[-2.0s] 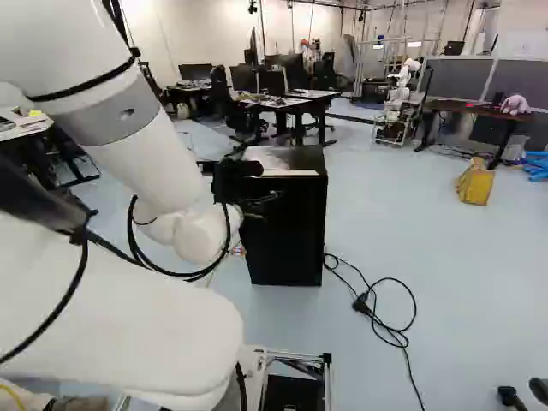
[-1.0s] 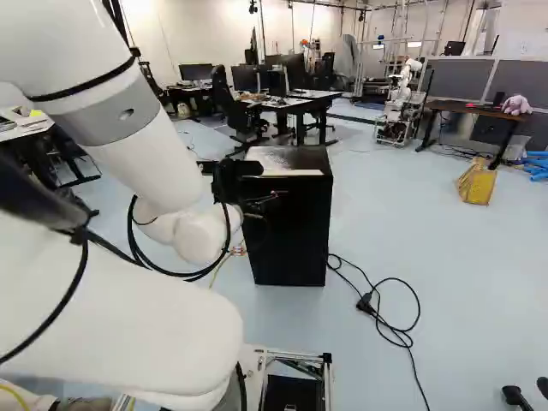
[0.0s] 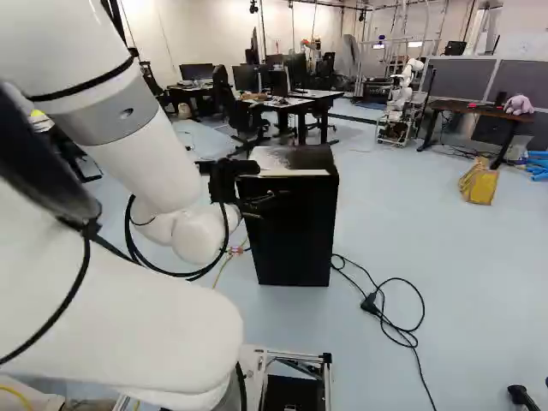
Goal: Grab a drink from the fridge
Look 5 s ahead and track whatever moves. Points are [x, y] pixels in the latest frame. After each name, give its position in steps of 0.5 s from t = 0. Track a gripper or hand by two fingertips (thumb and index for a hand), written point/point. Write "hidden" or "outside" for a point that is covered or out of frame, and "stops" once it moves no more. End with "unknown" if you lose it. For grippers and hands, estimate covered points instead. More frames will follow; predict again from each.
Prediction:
human hand on the left: outside outside outside outside [28, 304]/[46, 314] [39, 304]/[53, 314] stops
robot's right gripper: [233, 194]/[271, 194] [226, 193]/[263, 193] [219, 190]/[257, 191] [213, 188]/[250, 190] [210, 191]/[246, 194] [206, 192]/[241, 196] [207, 197]/[239, 201] [209, 201]/[239, 207] [210, 197]/[237, 204] [217, 193]/[241, 204] [222, 191]/[243, 205]

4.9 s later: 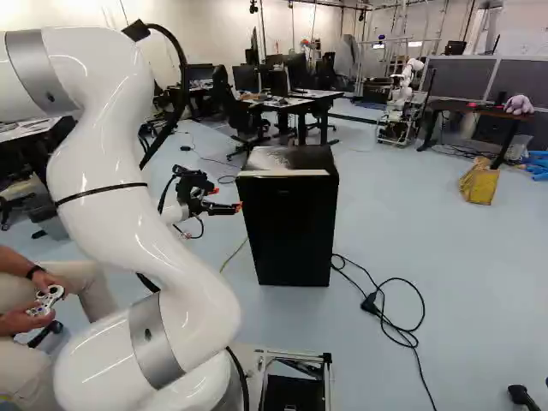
robot's right gripper: [221, 192]/[244, 205] [224, 189]/[244, 204] [225, 185]/[245, 201] [226, 180]/[246, 196] [226, 182]/[246, 193] [226, 182]/[246, 193] [228, 186]/[247, 197] [231, 187]/[250, 198] [236, 186]/[255, 197] [239, 185]/[258, 197] [240, 183]/[258, 195]

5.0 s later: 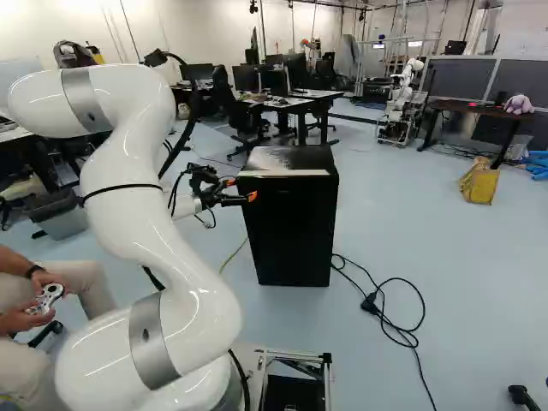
black mini fridge door: [291, 233] [291, 233] [290, 236] [290, 243] [294, 248] [297, 253] [300, 257] [305, 262] [311, 266] stops
robot's right gripper: [240, 183]/[258, 195] [241, 183]/[259, 194] [245, 185]/[263, 197] [251, 189]/[268, 202] [258, 195]/[276, 208] [265, 202]/[283, 216] [268, 212]/[287, 226] [273, 224]/[293, 238] [278, 233]/[300, 246] [280, 234]/[302, 248] [286, 237]/[305, 255]

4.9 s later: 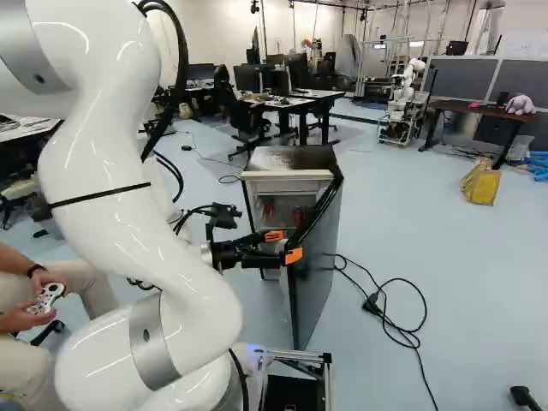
black mini fridge door: [313, 267] [317, 268] [319, 269] [321, 269] [323, 270] [330, 271] [337, 271] [348, 271] [358, 271] stops
robot's right gripper: [284, 237]/[304, 254] [290, 238]/[307, 258] [295, 237]/[309, 260] [304, 240]/[314, 267] [314, 241]/[319, 273] [328, 239]/[328, 274] [347, 239]/[341, 275] [367, 238]/[355, 276] [385, 238]/[368, 276] [380, 231]/[373, 268] [359, 220]/[370, 252]

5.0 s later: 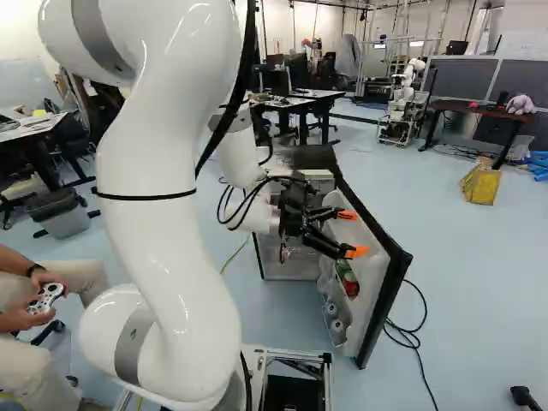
human hand on the right: [40, 291]/[68, 289] [39, 291]/[68, 289] [39, 291]/[68, 289] [39, 292]/[68, 289] [39, 292]/[68, 289] [39, 292]/[68, 289] [40, 292]/[68, 289] [43, 291]/[68, 289] [44, 290]/[68, 289] [48, 289]/[68, 288] [51, 289]/[68, 288]
robot's right gripper: [359, 220]/[370, 252] [333, 213]/[357, 237] [310, 206]/[340, 222] [295, 202]/[327, 211] [283, 205]/[315, 208] [272, 209]/[304, 209] [263, 217]/[294, 214] [266, 222]/[296, 220] [269, 225]/[297, 223] [272, 228]/[300, 226] [275, 233]/[301, 231]

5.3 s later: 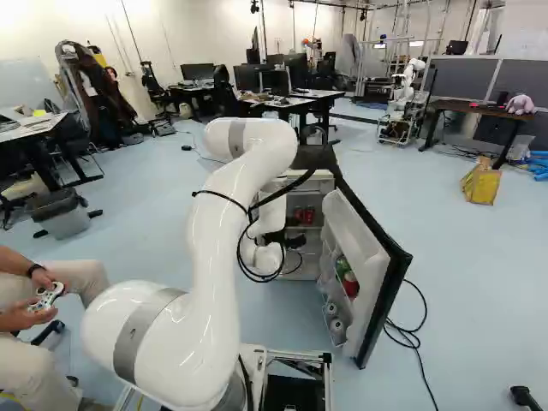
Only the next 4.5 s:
robot's right gripper: [275, 234]/[301, 236] [275, 235]/[301, 239] [276, 233]/[302, 236] [275, 229]/[301, 232] [275, 226]/[301, 228] [276, 223]/[301, 225] [277, 222]/[302, 224] [279, 222]/[301, 223] stops

